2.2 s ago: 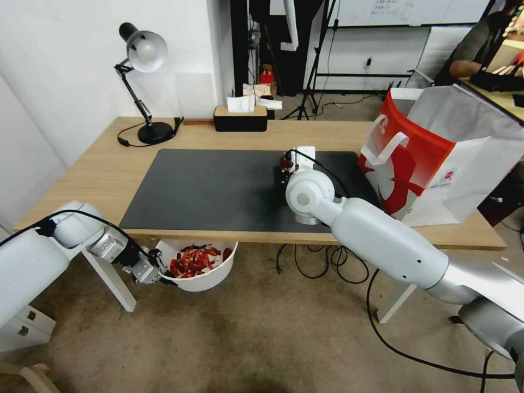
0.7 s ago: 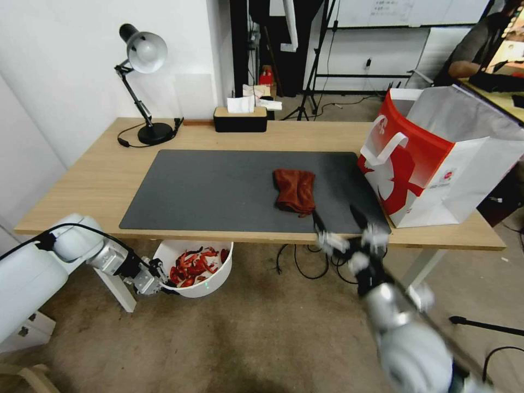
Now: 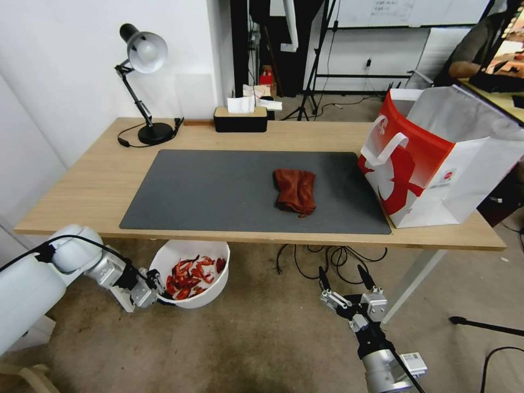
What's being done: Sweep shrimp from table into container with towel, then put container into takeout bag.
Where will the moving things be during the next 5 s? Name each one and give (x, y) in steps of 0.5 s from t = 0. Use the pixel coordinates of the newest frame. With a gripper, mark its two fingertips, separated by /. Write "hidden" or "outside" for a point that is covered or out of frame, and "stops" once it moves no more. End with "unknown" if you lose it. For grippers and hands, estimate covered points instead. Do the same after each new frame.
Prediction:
white plastic container: (189, 272) (175, 274) (167, 303) (173, 297) (187, 246) (186, 221) (195, 208) (222, 190) (255, 168) (289, 147) (316, 115)
pile of red shrimp: (192, 277) (178, 282) (169, 312) (175, 306) (189, 258) (189, 234) (196, 221) (220, 203) (251, 183) (282, 162) (307, 133)
robot's left gripper: (173, 302)/(173, 302) (157, 307)/(157, 307) (144, 342)/(144, 342) (147, 343)/(147, 343) (167, 287)/(167, 287) (174, 259)/(174, 260) (186, 256)/(186, 256) (210, 234)/(210, 234) (240, 218)/(240, 218) (277, 188)/(277, 188) (302, 152)/(302, 152)
robot's right gripper: (359, 267)/(322, 268) (358, 266)/(321, 267) (359, 264)/(322, 264) (358, 267)/(321, 267) (359, 266)/(323, 265) (358, 267)/(321, 266) (357, 271)/(320, 269) (362, 273)/(324, 271) (370, 276)/(331, 273) (373, 276)/(333, 272) (376, 274)/(336, 269)

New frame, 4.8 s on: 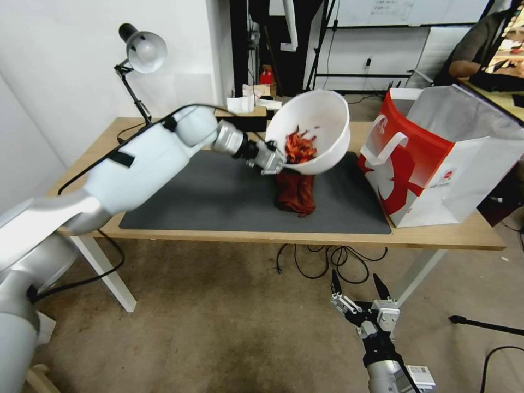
white plastic container: (308, 132) (327, 91) (362, 45) (416, 55) (445, 75) (442, 95) (432, 108) (432, 118) (432, 128) stops
pile of red shrimp: (300, 147) (317, 111) (350, 70) (397, 83) (417, 101) (410, 117) (398, 129) hidden hidden hidden hidden
robot's left gripper: (298, 172)/(298, 172) (322, 131)/(322, 131) (356, 91)/(356, 91) (406, 101)/(406, 101) (422, 121)/(422, 121) (400, 141)/(400, 141) (391, 146)/(390, 147) (405, 137)/(385, 157) (429, 102)/(395, 142) (386, 88)/(363, 132) (279, 79)/(284, 124)

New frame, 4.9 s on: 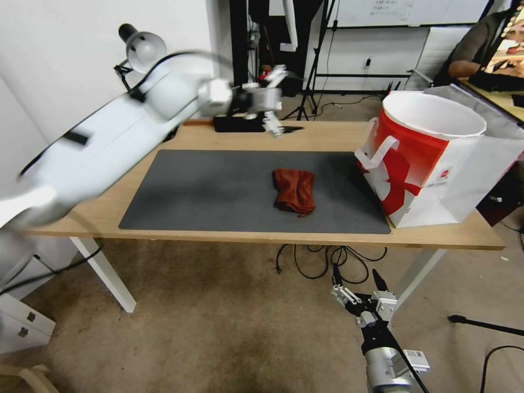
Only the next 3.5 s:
robot's left gripper: (306, 82)/(303, 128) (197, 89)/(231, 123) (136, 145)/(181, 159) (119, 224)/(162, 229) (133, 249)/(173, 254) stops
robot's right gripper: (374, 271)/(336, 265) (370, 269)/(332, 264) (370, 269)/(331, 264) (364, 269)/(327, 265) (361, 270)/(325, 268) (359, 265)/(323, 265) stops

